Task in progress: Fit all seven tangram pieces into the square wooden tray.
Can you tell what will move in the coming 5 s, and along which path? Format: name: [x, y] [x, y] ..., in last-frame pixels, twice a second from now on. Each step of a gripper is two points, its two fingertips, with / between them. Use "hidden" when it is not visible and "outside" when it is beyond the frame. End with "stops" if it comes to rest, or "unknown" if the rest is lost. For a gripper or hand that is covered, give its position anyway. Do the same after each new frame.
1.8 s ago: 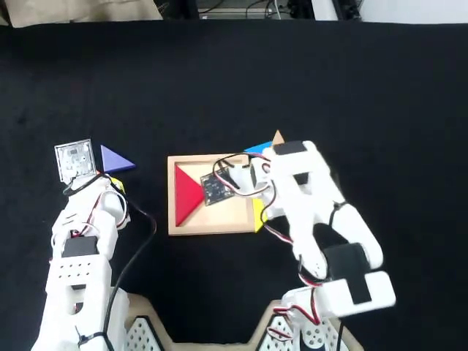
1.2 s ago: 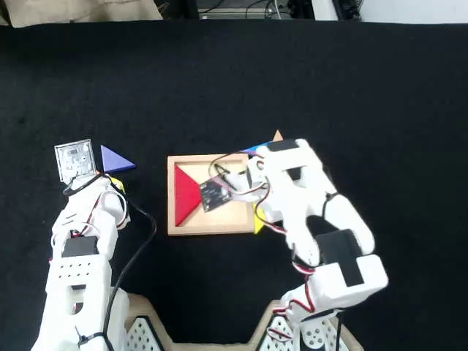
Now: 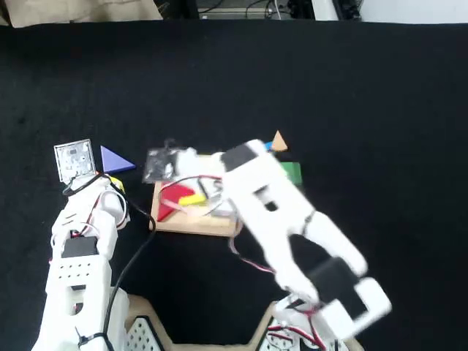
large yellow triangle: [203, 197] [199, 203] [195, 209] stops
right gripper: [181, 201]/[214, 203] [177, 207]/[208, 206] [172, 213]/[202, 210] [171, 213]/[199, 209] [178, 203]/[200, 201] [184, 195]/[201, 193] [187, 190]/[203, 188] [191, 185]/[205, 182] [207, 181]/[220, 178] [222, 179]/[234, 175] [228, 177]/[240, 173]

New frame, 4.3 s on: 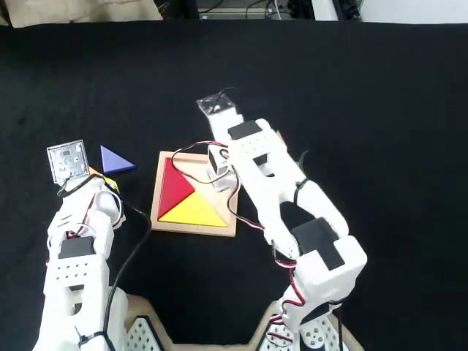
square wooden tray: [195, 194] [196, 194] [198, 194] [201, 194] [204, 195] stops
large red triangle: [173, 190] [174, 190] [175, 190] [178, 191] [182, 191] stops
large yellow triangle: [194, 213] [195, 212] [197, 212] [200, 213] stops
orange parallelogram: [98, 184] [98, 184] [98, 184] [98, 184] [98, 184] [98, 184] [99, 186] [101, 192] [102, 194] stops
left gripper: [116, 188]/[105, 192] [117, 188]/[107, 192] [117, 186]/[106, 191] [111, 175]/[98, 183] [105, 165]/[91, 174] [99, 170]/[90, 169] [95, 185]/[92, 169] [94, 199]/[93, 176] [93, 203]/[92, 179] [99, 200]/[97, 182] [103, 199]/[101, 184]
right gripper: [219, 180]/[231, 175] [226, 178]/[238, 174] [232, 176]/[243, 173] [235, 176]/[246, 172] [238, 176]/[250, 172] [242, 174]/[253, 170] stops

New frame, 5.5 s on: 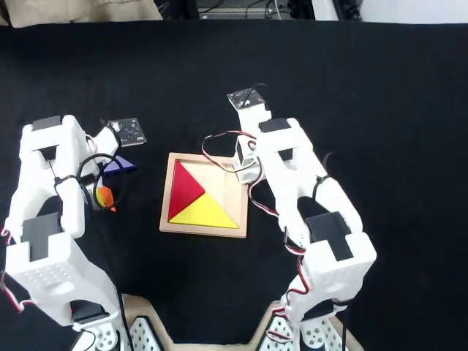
orange parallelogram: [103, 195] [106, 188] [112, 183] [128, 183] [183, 187] [235, 195] [237, 205] [236, 208] stops
left gripper: [100, 203]/[99, 183] [102, 202]/[100, 180] [106, 202]/[104, 178] [118, 201]/[116, 177] [181, 195]/[172, 183] [244, 193]/[227, 193] [248, 201]/[229, 204] [249, 204]/[229, 207] [245, 197]/[225, 198] [204, 173]/[184, 176] [145, 165]/[127, 171]
right gripper: [245, 175]/[257, 171] [245, 175]/[257, 171] [245, 175]/[257, 171] [245, 175]/[257, 171] [278, 165]/[290, 164] [311, 155]/[322, 157] [310, 156]/[322, 158] [310, 156]/[322, 158] [310, 156]/[322, 158] [296, 168]/[307, 167] [264, 190]/[275, 186]

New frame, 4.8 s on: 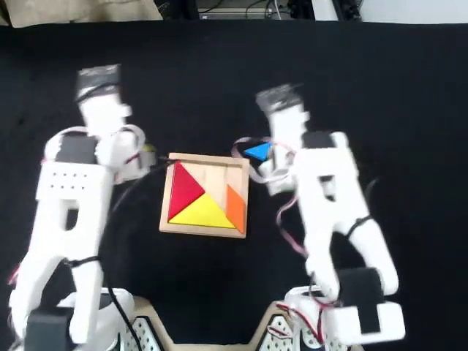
square wooden tray: [205, 195] [205, 195] [205, 195] [205, 195] [205, 195] [205, 195] [205, 196] [205, 199] [206, 207] [207, 215] [207, 215]
large red triangle: [183, 192] [183, 192] [183, 192] [183, 192] [183, 192] [183, 192] [183, 192] [182, 195] [182, 207] [182, 218] [182, 218]
large yellow triangle: [203, 214] [203, 214] [203, 214] [203, 214] [203, 214] [203, 214] [203, 215] [203, 218] [207, 226] [211, 235] [211, 235]
left gripper: [152, 155]/[132, 161] [134, 180]/[118, 185] [119, 200]/[107, 205] [120, 200]/[108, 205] [121, 200]/[108, 205] [121, 200]/[108, 205] [121, 200]/[108, 205] [121, 200]/[108, 205] [121, 200]/[108, 205] [121, 200]/[108, 205] [119, 192]/[107, 197]
right gripper: [274, 185]/[286, 181] [249, 198]/[260, 192] [229, 205]/[240, 198] [226, 201]/[236, 194] [223, 204]/[234, 197] [223, 199]/[234, 193] [211, 167]/[221, 160] [210, 161]/[221, 155] [250, 161]/[261, 157] [289, 162]/[301, 159] [279, 167]/[291, 163]

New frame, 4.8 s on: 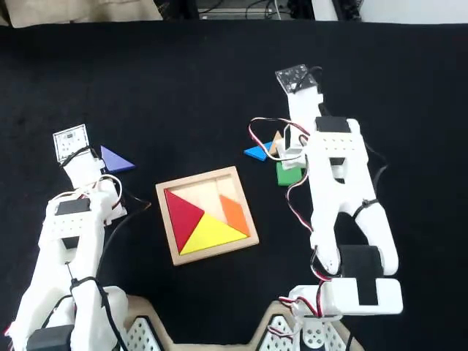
purple triangle: [114, 162] [114, 162] [114, 162] [115, 162] [115, 162] [114, 162] [112, 161] [125, 148] [173, 158] [214, 177] [230, 187]
left gripper: [121, 200]/[108, 205] [117, 180]/[105, 185] [119, 162]/[105, 169] [107, 168]/[114, 159] [102, 181]/[117, 155] [102, 179]/[116, 153] [100, 174]/[114, 153] [129, 154]/[122, 142] [179, 165]/[170, 150] [210, 183]/[215, 167] [223, 192]/[231, 176]
right gripper: [288, 163]/[300, 160] [266, 172]/[278, 168] [253, 177]/[265, 173] [253, 178]/[265, 173] [252, 178]/[264, 173] [252, 178]/[264, 173] [252, 178]/[264, 173] [264, 175]/[276, 172] [304, 167]/[316, 168] [320, 163]/[331, 167] [322, 163]/[334, 167]

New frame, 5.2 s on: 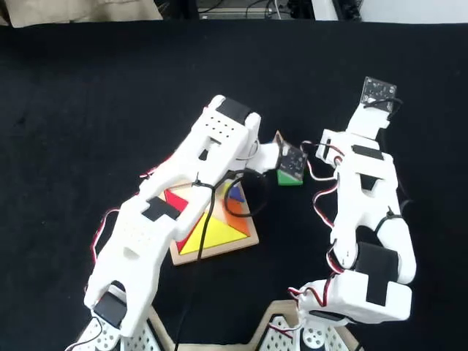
purple triangle: [233, 190] [233, 190] [235, 188] [235, 188] hidden hidden [241, 178] hidden hidden hidden hidden
left gripper: [225, 195]/[233, 178] [226, 195]/[233, 178] [230, 195]/[233, 178] [228, 196]/[234, 178] [255, 186]/[246, 173] [256, 187]/[247, 175] [257, 189]/[248, 176] [259, 190]/[247, 180] [260, 192]/[245, 183] [262, 193]/[244, 186] [262, 194]/[244, 187]
right gripper: [322, 163]/[334, 167] [322, 163]/[334, 167] [322, 163]/[334, 167] [322, 163]/[334, 167] [333, 163]/[345, 167] [333, 163]/[344, 167] [332, 163]/[344, 167] [331, 162]/[343, 166] [331, 161]/[342, 166] [330, 160]/[341, 165] [328, 164]/[340, 168]

